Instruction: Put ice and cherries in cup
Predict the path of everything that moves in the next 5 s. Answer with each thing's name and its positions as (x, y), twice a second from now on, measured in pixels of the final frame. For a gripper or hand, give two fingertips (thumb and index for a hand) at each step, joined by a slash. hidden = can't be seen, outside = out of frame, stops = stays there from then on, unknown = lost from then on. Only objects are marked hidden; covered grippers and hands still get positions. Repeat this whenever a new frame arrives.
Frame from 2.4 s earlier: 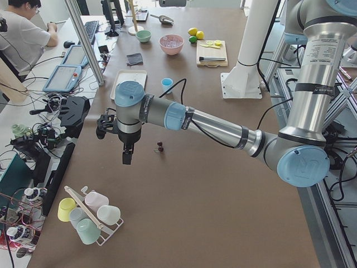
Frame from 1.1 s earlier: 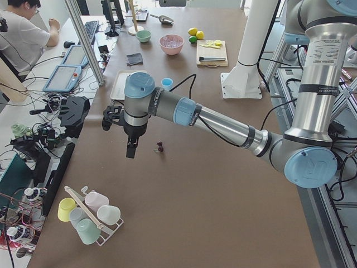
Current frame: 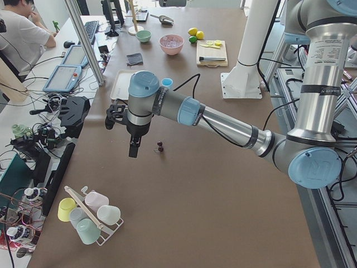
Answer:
hand on the right: (32, 14)/(33, 12) (32, 15)/(35, 13) (33, 16)/(36, 14) (33, 16)/(36, 13) (33, 15)/(36, 12) (33, 15)/(36, 12) (35, 16)/(37, 12) (38, 17)/(39, 12) (41, 18)/(41, 11) (43, 19)/(43, 13) (44, 20)/(46, 15)
robot's left gripper: (133, 156)/(138, 138) (135, 157)/(139, 138) (136, 158)/(139, 139) (134, 157)/(138, 138) (133, 161)/(137, 142) (131, 163)/(136, 144) (131, 163)/(136, 144) (135, 163)/(139, 144) stops
robot's right gripper: (164, 6)/(163, 1) (162, 16)/(161, 12) (166, 31)/(165, 27) (172, 42)/(170, 36) (172, 45)/(170, 38) (171, 46)/(169, 40) (172, 46)/(170, 41) (171, 45)/(171, 43) (171, 45)/(171, 43) (170, 43)/(169, 41) (166, 38)/(166, 36)

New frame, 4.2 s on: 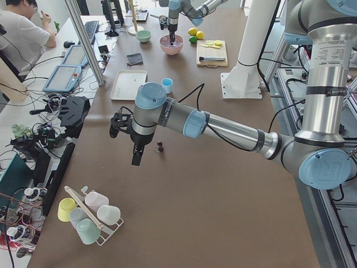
clear ice cube: (172, 44) (169, 42) (165, 41) (166, 50) (168, 65) (166, 71) (165, 75) hidden hidden hidden hidden
hand on the right: (42, 18)/(41, 11) (43, 19)/(44, 14) (44, 20)/(47, 16) (45, 21)/(48, 18) (45, 21)/(49, 19) (39, 19)/(40, 17) (35, 17)/(34, 15) (35, 17)/(36, 15) stops
robot's right gripper: (171, 45)/(171, 43) (169, 41)/(168, 39) (165, 38)/(164, 37) (165, 49)/(165, 48) (166, 64)/(166, 62) (164, 72)/(163, 71) (164, 76)/(164, 74) (165, 77)/(163, 73) (162, 68)/(161, 65) (162, 49)/(161, 46) (167, 35)/(166, 32)

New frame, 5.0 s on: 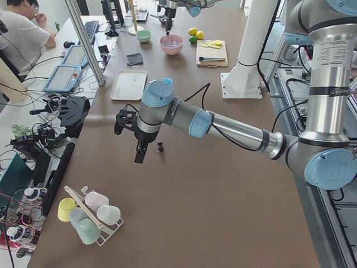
clear ice cube: (176, 44) (176, 44) (176, 44) (176, 44) (176, 44) (176, 44) (176, 44) (173, 45) (170, 46) (167, 49) (166, 60)
hand on the right: (36, 17)/(37, 14) (42, 18)/(44, 15) (47, 20)/(50, 17) (49, 23)/(52, 20) (51, 26)/(55, 24) stops
robot's right gripper: (167, 35)/(166, 32) (170, 33)/(170, 28) (171, 38)/(171, 33) (173, 43)/(173, 38) (175, 44)/(174, 40) (175, 45)/(175, 41) (175, 45)/(175, 43) (174, 42)/(174, 41) (167, 41)/(167, 40) (167, 49)/(166, 48) (168, 60)/(168, 58)

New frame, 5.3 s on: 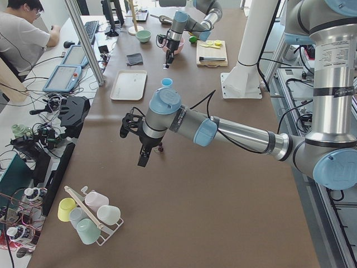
clear ice cube: (166, 67) (167, 73) (167, 78) hidden hidden hidden hidden hidden hidden hidden hidden
hand on the right: (52, 27)/(55, 25) (52, 27)/(55, 25) (52, 28)/(55, 26) (50, 29)/(54, 27) (49, 31)/(53, 29) (49, 28)/(53, 26) (49, 26)/(53, 24) (51, 24)/(56, 21) (56, 22)/(63, 19) (58, 21)/(66, 19) (60, 21)/(67, 19)
robot's right gripper: (166, 68)/(165, 67) (166, 76)/(166, 75) (168, 79)/(167, 77) (168, 74)/(165, 69) (165, 53)/(163, 49) (168, 41)/(167, 36) (169, 38)/(169, 32) (170, 43)/(170, 36) (172, 46)/(172, 40) (174, 48)/(173, 42) (174, 48)/(173, 44)

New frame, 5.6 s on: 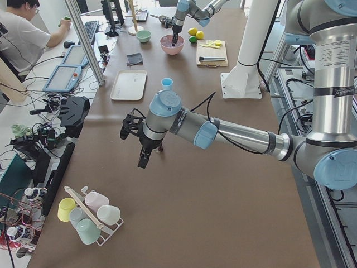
clear ice cube: (173, 45) (171, 41) (166, 43) (166, 55) (167, 66) (166, 73) (166, 80) hidden hidden hidden hidden
hand on the left: outside outside outside outside outside outside outside outside outside (37, 16)/(40, 12) (46, 24)/(50, 21)
robot's left gripper: (141, 165)/(146, 146) (141, 166)/(147, 147) (141, 165)/(147, 146) (141, 163)/(147, 145) (139, 160)/(146, 141) (138, 158)/(145, 140) (138, 159)/(145, 141) (135, 155)/(141, 136) (132, 139)/(137, 122) (134, 128)/(139, 113) (138, 135)/(143, 121)
robot's right gripper: (173, 46)/(172, 43) (170, 41)/(170, 38) (165, 44)/(164, 42) (164, 56)/(164, 54) (165, 67)/(164, 64) (162, 77)/(160, 75) (164, 80)/(162, 77) (163, 74)/(160, 69) (152, 51)/(151, 47) (147, 24)/(148, 22) (151, 12)/(151, 10)

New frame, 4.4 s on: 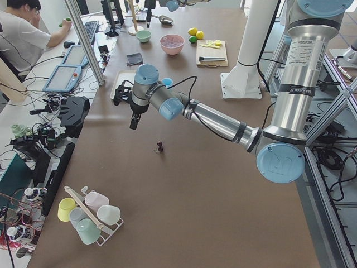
dark red cherries: (160, 147) (160, 147) (160, 147) (160, 147) (160, 147) (160, 147) (160, 146) (159, 142) (158, 138) (153, 119) (151, 90)
hand on the left: (36, 15)/(38, 11) (45, 23)/(49, 20) (52, 28)/(57, 27) outside outside outside outside outside outside outside outside
robot's left gripper: (134, 128)/(139, 113) (138, 134)/(143, 120) (141, 143)/(147, 129) (149, 143)/(156, 131) (154, 145)/(162, 135) (155, 149)/(163, 139) (158, 150)/(165, 141) (161, 147)/(163, 144) (158, 142)/(160, 139) (149, 115)/(151, 112) (147, 86)/(149, 82)
robot's right gripper: (147, 27)/(148, 25) (151, 13)/(150, 10) (158, 11)/(156, 7) (159, 11)/(157, 7) (158, 11)/(157, 7) (158, 10)/(156, 6) (158, 10)/(157, 6) (158, 10)/(156, 5) (158, 10)/(156, 5) (159, 10)/(157, 5) (163, 12)/(161, 7)

